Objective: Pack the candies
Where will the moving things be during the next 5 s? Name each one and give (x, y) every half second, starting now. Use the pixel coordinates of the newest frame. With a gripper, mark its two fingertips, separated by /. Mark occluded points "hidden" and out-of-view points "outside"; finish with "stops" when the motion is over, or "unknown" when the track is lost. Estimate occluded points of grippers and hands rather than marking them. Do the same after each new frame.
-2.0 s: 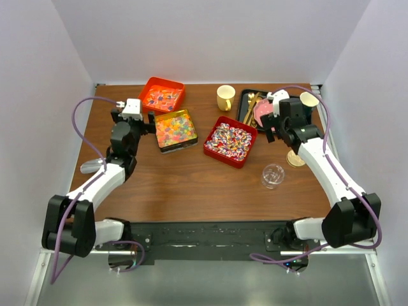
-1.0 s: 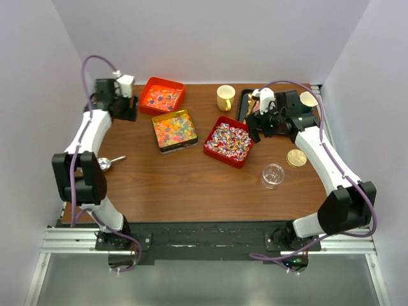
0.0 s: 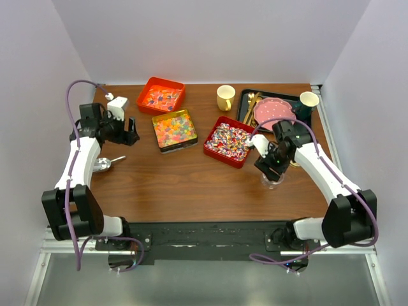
clear glass jar: (273, 176) (272, 177) (267, 177) (236, 187) (217, 196) stops
metal scoop: (100, 164) (100, 164) (100, 164) (100, 164) (100, 164) (100, 164) (100, 164) (102, 165) (105, 166) (109, 166) (114, 158)
robot's left gripper: (123, 133)/(139, 138) (122, 132)/(138, 136) (118, 126)/(135, 131) (116, 131)/(134, 136) (110, 134)/(131, 142) (85, 143)/(104, 154) (77, 147)/(91, 154) (86, 157)/(93, 161) (84, 149)/(95, 153) (101, 171)/(110, 171) (106, 171)/(106, 171)
robot's right gripper: (269, 179)/(276, 167) (269, 186)/(271, 181) (265, 185)/(265, 185) (231, 197)/(231, 197) (222, 211)/(216, 199) (221, 180)/(219, 165) (221, 174)/(222, 160) (223, 177)/(223, 163) (225, 179)/(226, 165) stops

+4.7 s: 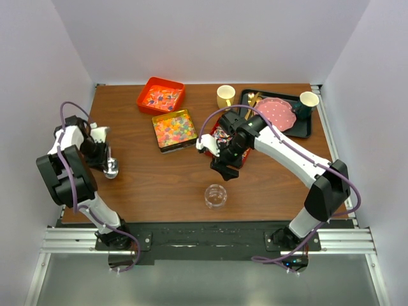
metal scoop: (110, 166) (117, 150) (150, 146) (168, 148) (177, 149) (177, 148) (184, 145) (212, 137) (254, 132) (260, 130) (255, 133)
red tin of swirl lollipops: (230, 142) (230, 142) (230, 142) (230, 142) (230, 142) (230, 142) (230, 142) (230, 142) (230, 142) (229, 143) (224, 153)
robot's left gripper: (104, 170)/(108, 170) (109, 163)/(109, 163) (147, 141)/(147, 141) (171, 146)/(171, 146) (174, 144)/(174, 144) (174, 144)/(174, 144) (174, 141)/(174, 142) (169, 114)/(178, 123) (207, 118)/(215, 123) (213, 126)/(214, 127) (205, 141)/(207, 142)
robot's right gripper: (225, 179)/(225, 166) (220, 168)/(222, 153) (205, 147)/(206, 124) (197, 150)/(194, 131) (191, 151)/(190, 141) (190, 148)/(190, 141) (191, 144)/(191, 142) (230, 138)/(230, 137) (264, 137)/(266, 136) (270, 135)/(272, 134) (265, 137)/(266, 136)

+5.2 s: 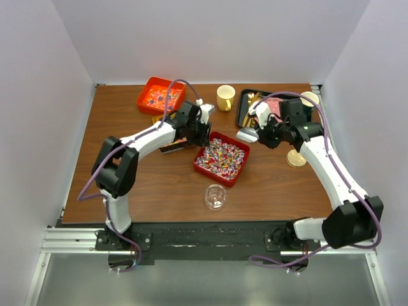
metal scoop: (251, 135) (242, 148) (242, 144) (243, 147) (242, 153) (236, 158) (223, 156) (217, 154) stops
red tin of swirl lollipops: (221, 159) (221, 159) (221, 159) (223, 159) (224, 159) (223, 159) (215, 154) (209, 151) stops
robot's left gripper: (204, 143)/(209, 145) (187, 163)/(191, 165) (191, 165)/(194, 171) (197, 166)/(200, 174) (199, 172)/(202, 179) (202, 172)/(205, 180) (204, 173)/(206, 180) (196, 167)/(199, 174) (185, 143)/(187, 154) (184, 147)/(183, 158) (177, 148)/(176, 158)
robot's right gripper: (260, 141)/(261, 139) (252, 148)/(252, 146) (252, 140)/(251, 139) (250, 142)/(249, 140) (249, 150)/(249, 148) (249, 158)/(248, 156) (235, 156)/(235, 155) stops

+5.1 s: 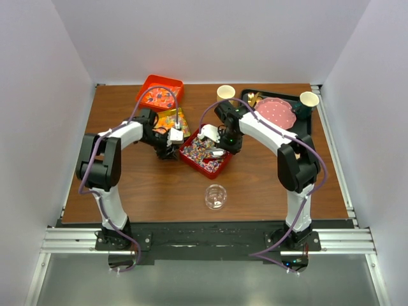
robot's left gripper: (179, 148)/(178, 158) (186, 151)/(185, 157) (186, 154)/(185, 158) (184, 154)/(183, 157) (183, 153)/(182, 157) (186, 157)/(186, 162) (189, 163)/(191, 167) (190, 164)/(191, 168) (190, 164)/(191, 169) stops
robot's right gripper: (233, 153)/(233, 152) (234, 150)/(234, 148) (234, 160)/(234, 158) (229, 158)/(229, 157) (228, 159)/(229, 157) (232, 155)/(232, 153) (232, 157)/(232, 155) (235, 165)/(235, 164) (235, 161)/(235, 159) (233, 168)/(234, 166) (237, 161)/(236, 160)

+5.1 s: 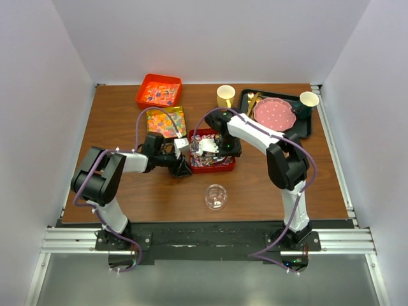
metal scoop: (214, 155) (213, 155) (210, 155) (211, 151) (218, 167) (221, 178) (220, 183) (218, 185) (218, 181) (214, 172) (208, 165)
robot's left gripper: (191, 168)/(193, 173) (192, 171)/(194, 175) (188, 173)/(191, 178) (186, 169)/(189, 176) (177, 157)/(185, 172) (136, 137)/(156, 144) (137, 135)/(156, 141) (149, 130)/(168, 139) (167, 138)/(181, 151) (187, 161)/(189, 171) (191, 163)/(190, 168)
robot's right gripper: (236, 156)/(236, 155) (235, 155)/(235, 153) (235, 162)/(235, 161) (228, 159)/(228, 158) (239, 166)/(239, 164) (249, 176)/(248, 174) (245, 169)/(244, 168) (247, 165)/(246, 163) (249, 165)/(248, 164) (245, 165)/(245, 162) (235, 160)/(235, 158)

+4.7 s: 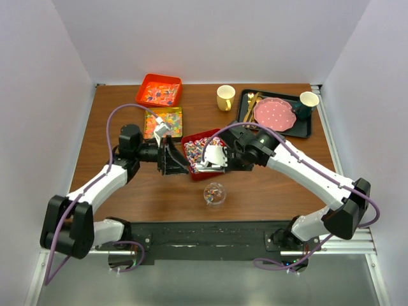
metal scoop: (211, 168) (205, 162) (203, 162) (201, 161) (200, 158) (200, 156) (200, 156) (209, 152) (222, 146) (221, 148) (215, 153)
robot's left gripper: (189, 164)/(189, 171) (191, 160)/(191, 164) (191, 160)/(191, 160) (192, 159)/(192, 159) (191, 156)/(191, 156) (192, 155)/(192, 155) (192, 155)/(192, 155) (191, 154)/(191, 155) (174, 163)/(180, 162) (179, 167)/(184, 166) (182, 163)/(186, 163)
robot's right gripper: (240, 165)/(240, 163) (231, 159)/(231, 157) (223, 160)/(223, 158) (231, 166)/(234, 142) (219, 162)/(221, 145) (219, 159)/(219, 150) (218, 160)/(218, 155) (219, 155)/(219, 152) (237, 137)/(237, 135) (233, 148)/(233, 146) (229, 150)/(229, 148)

